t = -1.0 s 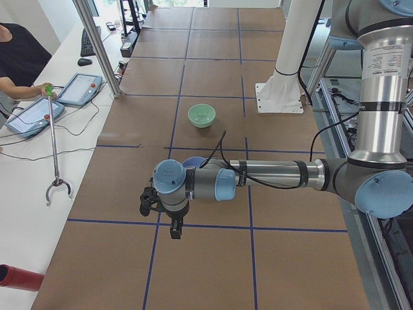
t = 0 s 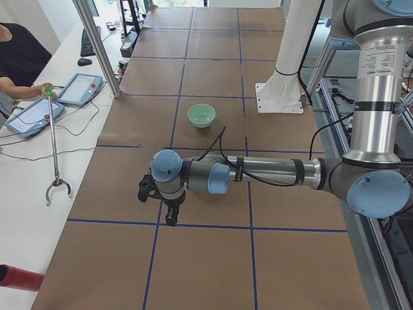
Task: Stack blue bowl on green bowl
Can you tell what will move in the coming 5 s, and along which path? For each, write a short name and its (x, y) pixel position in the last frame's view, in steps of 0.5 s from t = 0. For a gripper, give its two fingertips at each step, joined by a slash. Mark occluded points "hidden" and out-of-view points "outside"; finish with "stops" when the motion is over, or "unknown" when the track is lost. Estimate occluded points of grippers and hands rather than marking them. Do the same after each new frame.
blue bowl: (196, 171) (196, 171) (196, 171) hidden hidden hidden hidden (201, 96) (201, 100) (201, 106) (201, 110)
robot gripper: (171, 226)/(172, 222) (182, 197)/(183, 193) (195, 199)/(196, 194) (199, 196)/(199, 192) (201, 191)/(202, 187) (203, 179)/(204, 176) (203, 148)/(203, 146) (202, 118)/(202, 115) (203, 114)/(203, 111) (203, 118)/(203, 115) (204, 121)/(204, 118)

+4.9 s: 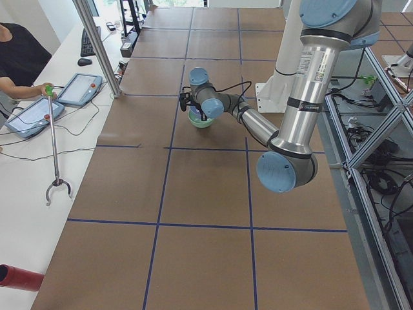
robot gripper: (204, 121)/(204, 118) (203, 122)/(203, 119) (195, 125)/(195, 121) (182, 129)/(184, 125) (170, 136)/(172, 133) (159, 177)/(163, 173) (158, 205)/(162, 201) (170, 218)/(173, 214) (183, 231)/(184, 226) (190, 239)/(191, 234) (190, 239)/(190, 234)

